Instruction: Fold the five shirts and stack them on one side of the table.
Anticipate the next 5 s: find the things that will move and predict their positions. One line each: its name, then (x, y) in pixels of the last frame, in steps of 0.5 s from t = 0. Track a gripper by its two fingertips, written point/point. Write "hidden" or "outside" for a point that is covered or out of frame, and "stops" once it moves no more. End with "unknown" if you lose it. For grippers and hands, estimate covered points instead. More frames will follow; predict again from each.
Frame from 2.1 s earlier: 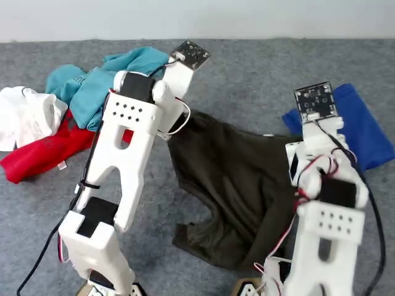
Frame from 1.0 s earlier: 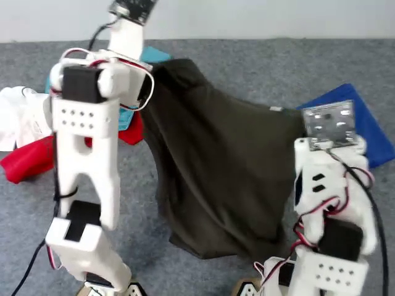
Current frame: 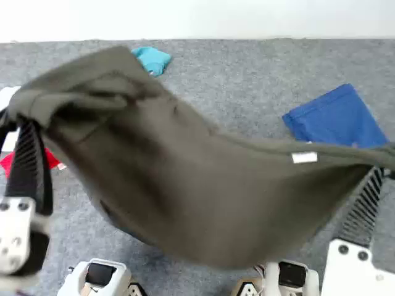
dark olive printed shirt: (185, 162) (176, 182) (172, 164) (172, 165) (184, 158) (201, 139) (201, 137) (200, 145) (197, 153) (195, 161) (194, 168)
left gripper: (12, 113)/(27, 120) (0, 143)/(4, 152) (2, 116)/(14, 121) (0, 117)/(9, 121) (34, 83)/(46, 88) (83, 58)/(91, 62) (108, 53)/(115, 55) (112, 67)/(118, 69) (115, 83)/(120, 85) (113, 108)/(121, 111) (110, 138)/(121, 144)
right gripper: (378, 166)/(394, 166) (372, 172)/(391, 173) (353, 148)/(373, 143) (353, 150)/(373, 146) (360, 142)/(380, 138) (349, 109)/(362, 108) (325, 88)/(333, 88) (303, 88)/(310, 87) (297, 99)/(303, 97) (297, 122)/(302, 121) (293, 149)/(298, 147)

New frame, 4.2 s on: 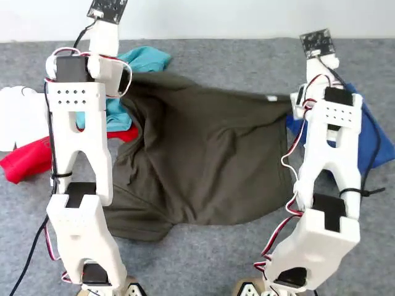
dark olive printed shirt: (196, 157) (195, 164) (194, 171) (193, 179) (193, 179) (193, 179) (193, 179) (193, 179) (193, 179) (196, 181) (196, 182)
left gripper: (115, 90)/(120, 92) (112, 120)/(121, 124) (109, 150)/(122, 156) (106, 180)/(122, 189) (132, 175)/(153, 188) (133, 172)/(152, 185) (136, 177)/(148, 185) (140, 183)/(144, 186) (137, 178)/(142, 182) (130, 195)/(135, 198) (128, 199)/(133, 203)
right gripper: (299, 106)/(304, 105) (295, 133)/(301, 131) (292, 160)/(297, 157) (288, 186)/(293, 184) (288, 185)/(293, 183) (288, 185)/(293, 183) (288, 185)/(293, 183) (288, 185)/(293, 183) (288, 185)/(293, 183) (286, 195)/(296, 189) (291, 197)/(309, 189)

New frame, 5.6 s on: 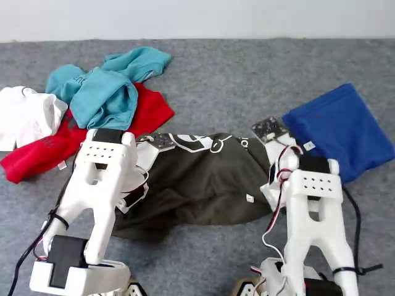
left gripper: (128, 200)/(133, 203) (128, 200)/(133, 203) (128, 200)/(133, 203) (128, 199)/(133, 203) (125, 198)/(130, 202) (116, 197)/(121, 201) (123, 198)/(128, 201) (127, 198)/(131, 202) (124, 198)/(129, 202) (113, 197)/(120, 204) (111, 199)/(122, 212)
right gripper: (272, 203)/(290, 193) (272, 206)/(285, 199) (273, 209)/(280, 205) (272, 213)/(278, 209) (272, 218)/(277, 214) (271, 223)/(276, 219) (271, 226)/(276, 222) (275, 229)/(280, 225) (282, 233)/(288, 229) (276, 236)/(282, 232) (275, 236)/(282, 232)

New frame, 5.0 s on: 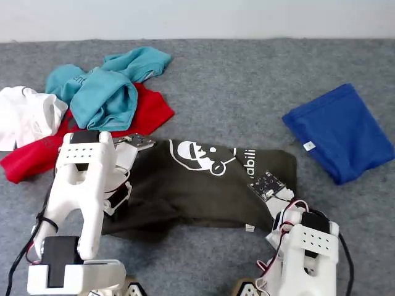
dark olive printed shirt: (196, 187) (195, 187) (195, 187) (195, 187) (196, 187) (196, 184) (205, 181) (211, 179) stops
left gripper: (111, 199)/(122, 212) (108, 187)/(123, 204) (108, 187)/(123, 205) (108, 187)/(123, 205) (108, 187)/(123, 205) (108, 189)/(122, 207) (108, 190)/(122, 208) (108, 190)/(122, 208) (108, 191)/(122, 209) stops
right gripper: (275, 236)/(282, 232) (276, 225)/(292, 215) (281, 208)/(300, 197) (280, 193)/(293, 186) (278, 178)/(285, 174) (279, 165)/(284, 163) (291, 158)/(297, 156) (298, 157)/(308, 154) (298, 170)/(314, 165) (297, 193)/(312, 188) (292, 198)/(304, 194)

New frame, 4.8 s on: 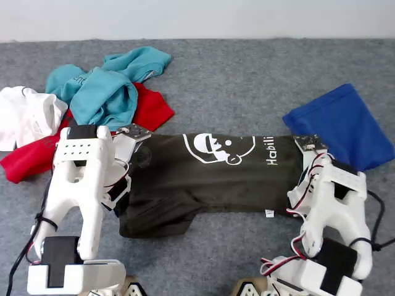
dark olive printed shirt: (212, 179) (210, 179) (208, 179) (206, 179) (206, 179) (206, 179) (206, 179) (204, 177) stops
right gripper: (295, 201)/(307, 197) (286, 194)/(298, 189) (278, 187)/(289, 181) (269, 179)/(280, 173) (287, 181)/(305, 173) (286, 190)/(304, 183) (288, 194)/(294, 191) (281, 177)/(287, 174) (260, 169)/(268, 164) (235, 163)/(245, 156) (252, 165)/(271, 156)

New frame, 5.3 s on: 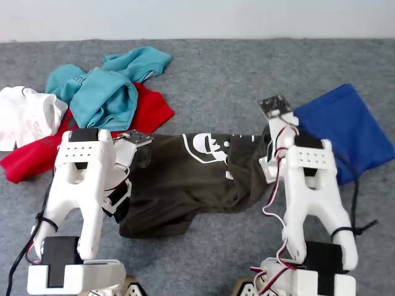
dark olive printed shirt: (204, 176) (204, 176) (207, 177) (211, 178) (215, 179) (216, 181) (218, 183) stops
right gripper: (269, 175)/(288, 166) (269, 179)/(285, 171) (282, 182)/(294, 176) (294, 185)/(303, 182) (305, 188)/(311, 186) (308, 186)/(319, 183) (312, 185)/(327, 181) (270, 165)/(288, 157) (257, 166)/(270, 159) (264, 170)/(273, 165) (273, 174)/(279, 171)

